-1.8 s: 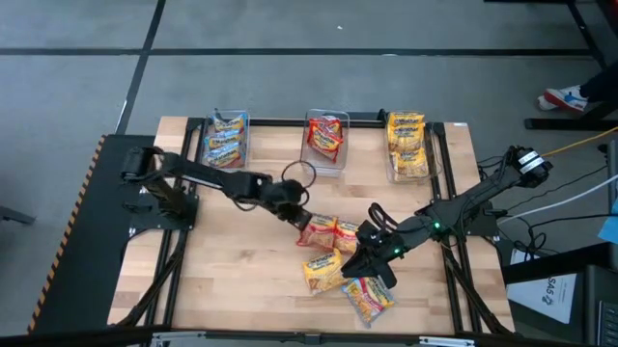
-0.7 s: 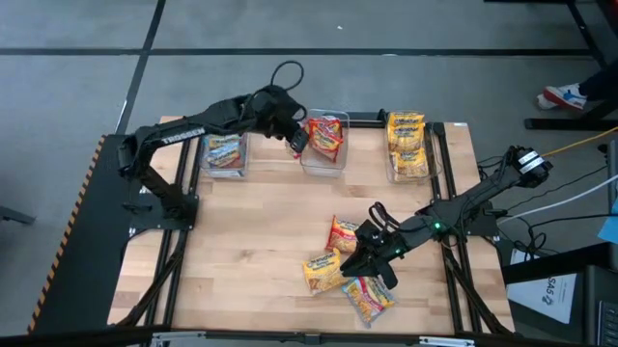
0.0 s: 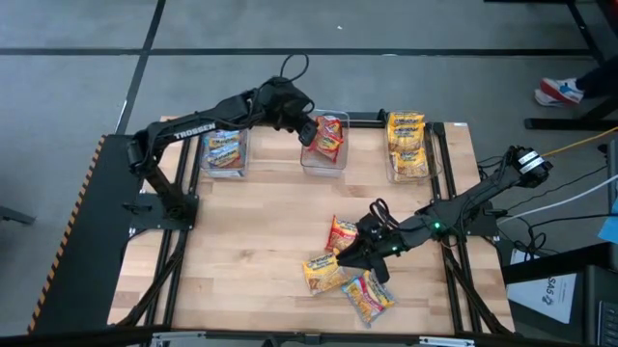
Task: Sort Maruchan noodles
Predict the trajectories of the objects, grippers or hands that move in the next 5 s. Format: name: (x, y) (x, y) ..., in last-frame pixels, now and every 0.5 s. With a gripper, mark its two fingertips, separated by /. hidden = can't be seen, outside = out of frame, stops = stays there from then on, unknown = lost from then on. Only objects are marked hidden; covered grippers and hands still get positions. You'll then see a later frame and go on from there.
red ramen packet: (310, 135) (314, 137) (319, 139) (324, 140) (330, 142) (336, 143) (328, 145) (322, 146) stops
robot's left gripper: (318, 125)/(318, 125) (323, 132)/(323, 132) (327, 143)/(327, 143) (330, 137)/(330, 137) (331, 135)/(331, 135) (331, 136)/(331, 136) (323, 130)/(323, 130) (317, 124)/(318, 126) (308, 127)/(309, 130) (311, 153)/(311, 155) (313, 156)/(313, 156)

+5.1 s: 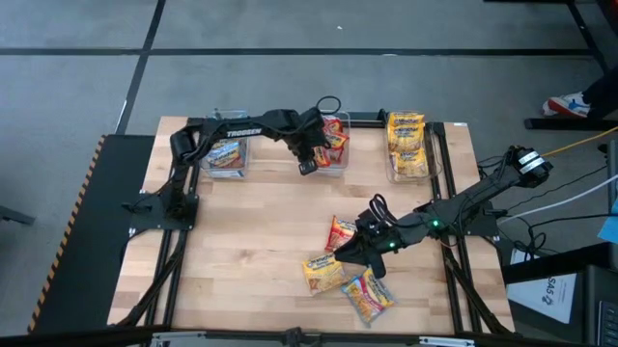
robot's left gripper: (312, 159)/(312, 159) (324, 156)/(324, 156) (332, 133)/(332, 133) (298, 170)/(298, 170) (251, 216)/(251, 216) (262, 197)/(262, 197) (264, 170)/(267, 175) stops
robot's right gripper: (335, 260)/(334, 255) (336, 260)/(334, 255) (336, 260)/(335, 256) (337, 255)/(337, 250) (328, 177)/(332, 175) (327, 155)/(331, 152) (317, 158)/(330, 151) (315, 161)/(327, 154) (320, 158)/(324, 156) (325, 148)/(325, 148) (335, 137)/(335, 137)

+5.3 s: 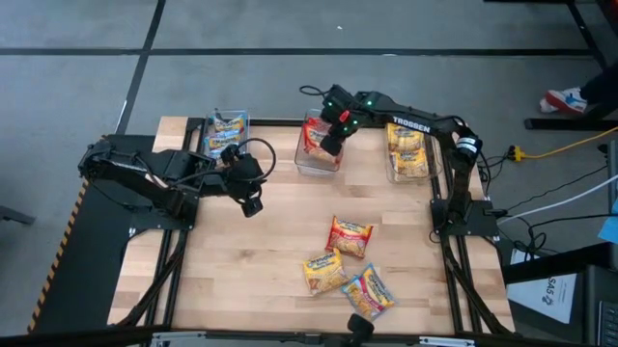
red ramen packet: (319, 144) (317, 152) (317, 157) stops
red ramen packet: (350, 236) (350, 236) (350, 236) (350, 236) (350, 236) (343, 223) (326, 189) (309, 155) (314, 139) (317, 148) (318, 150)
robot's right gripper: (331, 136)/(331, 136) (327, 139)/(328, 137) (329, 139)/(333, 135) (348, 186)/(352, 180) (349, 224)/(354, 218) (348, 232)/(352, 228) (339, 225)/(339, 225) (319, 159)/(319, 159) (321, 133)/(321, 133) (320, 146)/(320, 146) (326, 133)/(326, 133)

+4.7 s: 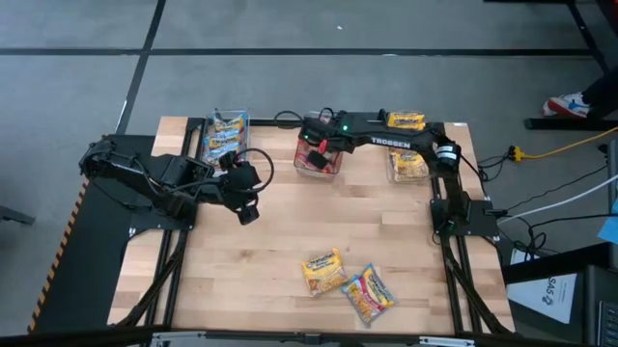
robot's right gripper: (327, 140)/(327, 140) (324, 134)/(324, 134) (324, 148)/(324, 148) (323, 162)/(323, 162) (315, 161)/(316, 160) (301, 162)/(307, 156) (335, 195)/(338, 189) (356, 246)/(358, 238) (331, 264)/(334, 257) (328, 263)/(331, 256) (327, 262)/(329, 259)

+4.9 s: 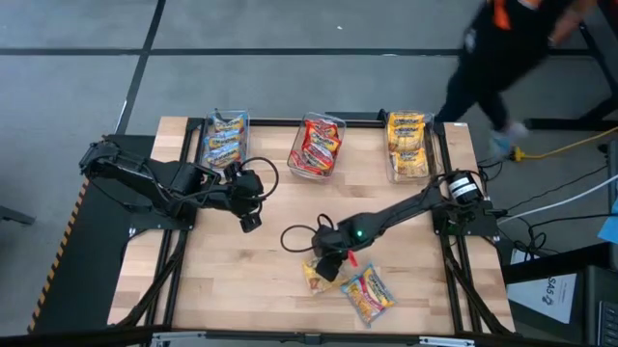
yellow ramen packet: (324, 271) (331, 231) (338, 190) (389, 155) (407, 153) (408, 160) (409, 164) stops
robot's right gripper: (329, 263)/(332, 258) (320, 247)/(320, 247) (345, 190)/(345, 190) (400, 149)/(400, 149) (417, 144)/(417, 144) (412, 153)/(412, 153) (417, 171)/(419, 170) (406, 160)/(416, 160) (405, 156)/(414, 156) (402, 163)/(409, 163) (402, 164)/(403, 164)

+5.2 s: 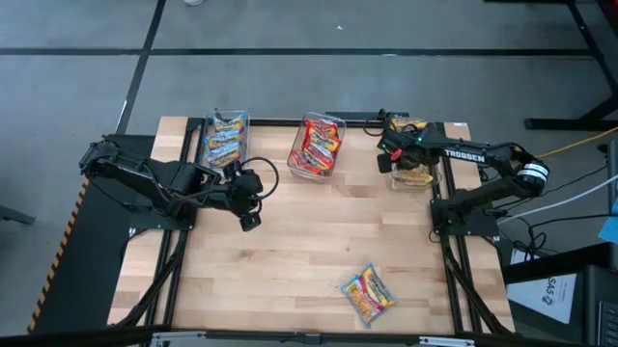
robot's right gripper: (402, 163)/(403, 163) (407, 146)/(407, 146) (414, 132)/(414, 132) (407, 139)/(408, 139) (398, 144)/(406, 144) (388, 152)/(397, 152) (401, 168)/(408, 168) (401, 180)/(409, 180) (401, 172)/(408, 172) (399, 173)/(406, 173) (406, 173)/(406, 173)

